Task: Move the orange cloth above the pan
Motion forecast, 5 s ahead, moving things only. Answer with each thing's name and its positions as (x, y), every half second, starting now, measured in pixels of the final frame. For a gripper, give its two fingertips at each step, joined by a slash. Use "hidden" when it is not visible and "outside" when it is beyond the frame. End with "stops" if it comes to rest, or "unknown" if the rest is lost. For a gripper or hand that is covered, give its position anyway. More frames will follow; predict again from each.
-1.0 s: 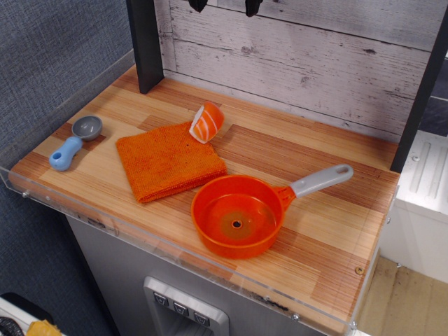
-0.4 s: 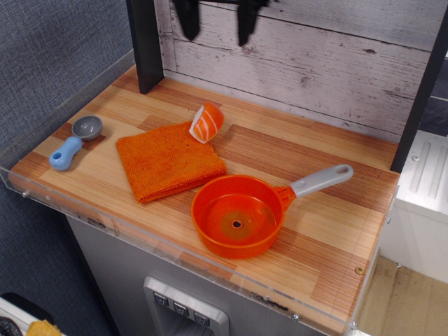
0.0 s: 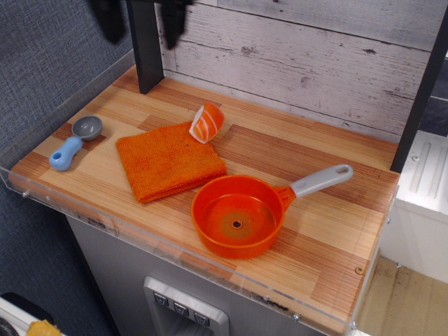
orange cloth: (170, 161) (170, 161) (170, 161) (170, 161) (171, 159) (181, 159) (190, 158) (255, 155) (298, 153) stops
toy salmon sushi: (206, 123) (206, 123) (206, 123) (207, 122) (208, 121) (221, 122) (233, 123) (258, 117) (261, 115) stops
orange pan with gray handle: (252, 211) (252, 211) (252, 211) (252, 211) (252, 211) (252, 211) (252, 211) (261, 218) stops
black robot gripper: (115, 43)/(171, 48) (90, 85)/(143, 90) (105, 118)/(156, 123) (131, 145)/(178, 151) (139, 158)/(183, 167) (149, 159)/(193, 167) (160, 160)/(203, 168) (224, 163)/(271, 169) (269, 162)/(315, 169) (269, 158)/(315, 165) (263, 136)/(313, 140)

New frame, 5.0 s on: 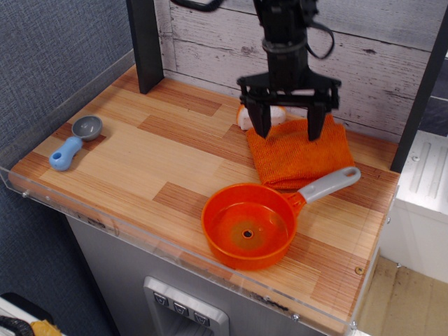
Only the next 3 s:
black robot gripper: (263, 136)/(313, 140) (248, 85)/(301, 85) (229, 43)/(285, 39) (224, 40)/(278, 36) stops

